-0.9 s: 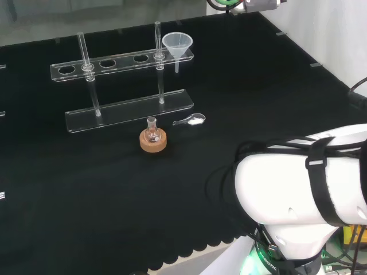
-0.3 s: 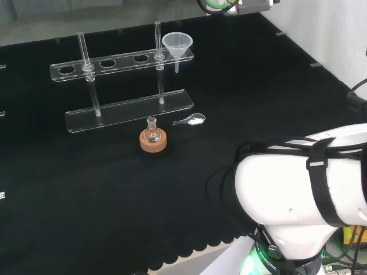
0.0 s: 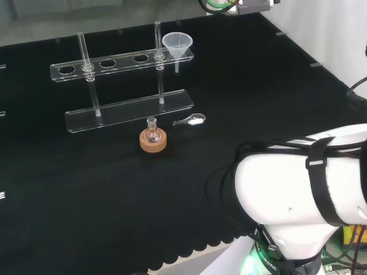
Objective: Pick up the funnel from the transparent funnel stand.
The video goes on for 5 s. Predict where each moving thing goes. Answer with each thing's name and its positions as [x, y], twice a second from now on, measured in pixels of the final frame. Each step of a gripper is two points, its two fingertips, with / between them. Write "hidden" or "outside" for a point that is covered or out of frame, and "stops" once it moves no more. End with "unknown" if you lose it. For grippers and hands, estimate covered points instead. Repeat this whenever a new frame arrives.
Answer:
robot gripper: outside outside outside outside [167, 6]/[204, 16] [164, 14]/[203, 19] [165, 28]/[199, 25] [166, 41]/[195, 32] [169, 48]/[194, 35] [170, 50]/[194, 36] [169, 51]/[193, 37]

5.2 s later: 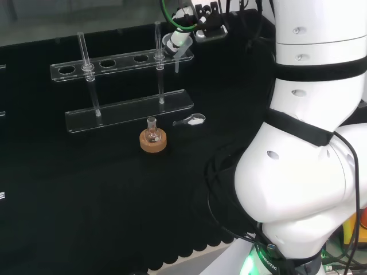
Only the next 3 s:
translucent plastic funnel: [177, 46] [177, 46] [177, 47] [177, 46] [176, 37] [175, 26] [176, 21]
robot gripper: [169, 52]/[192, 37] [169, 53]/[190, 37] [171, 53]/[187, 37] [173, 52]/[181, 36] [172, 44]/[178, 28] [171, 35]/[178, 19] [172, 30]/[178, 14]

